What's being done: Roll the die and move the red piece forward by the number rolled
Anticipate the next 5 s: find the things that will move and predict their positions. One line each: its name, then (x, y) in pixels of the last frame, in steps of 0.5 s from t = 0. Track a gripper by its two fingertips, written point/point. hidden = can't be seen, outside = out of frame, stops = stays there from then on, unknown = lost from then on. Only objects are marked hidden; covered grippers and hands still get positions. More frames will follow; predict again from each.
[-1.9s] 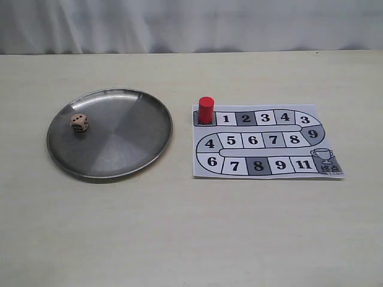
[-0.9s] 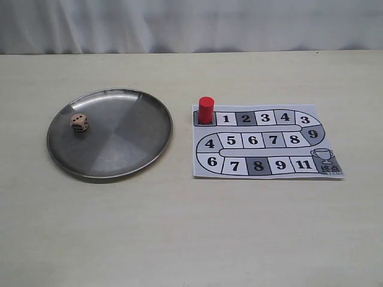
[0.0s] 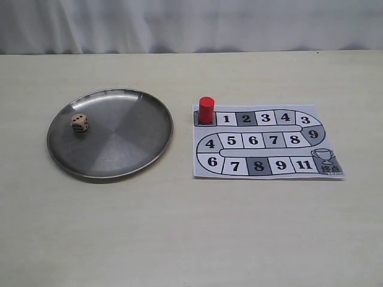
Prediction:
robot's right gripper: outside (254, 132)/(257, 131) (80, 111)/(118, 101) (64, 130)/(95, 114) (75, 121)/(77, 120) (66, 92)/(78, 85) (57, 117)/(89, 98) (62, 121)/(80, 110) (92, 40)/(112, 28) (224, 70)/(244, 62) (253, 108)/(273, 104)

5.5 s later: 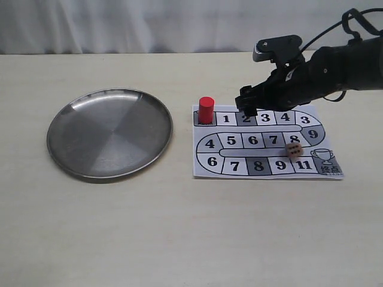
wooden die: (294, 150) (322, 156) (333, 158) stops
red cylinder game piece: (206, 111) (206, 111) (206, 111) (206, 111) (206, 111) (206, 111) (206, 111) (208, 105) (221, 77) (227, 100) (227, 108)
robot's right gripper: (241, 106)/(279, 98) (250, 100)/(278, 95) (365, 134)/(367, 133) (350, 177)/(352, 176) (361, 151)/(363, 150) (248, 84)/(258, 82) (189, 97)/(220, 83) (198, 110)/(212, 103) (217, 17)/(235, 11) (220, 98)/(235, 92) (220, 108)/(234, 102)

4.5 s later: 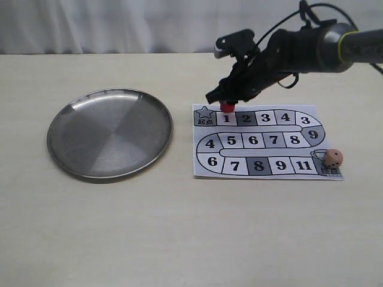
red cylinder game piece: (227, 100) (227, 108) (222, 110) stops
robot's right gripper: (220, 98)/(235, 92) (220, 108)/(234, 102) (216, 111)/(231, 105) (227, 84)/(252, 76) outside outside outside outside outside outside outside

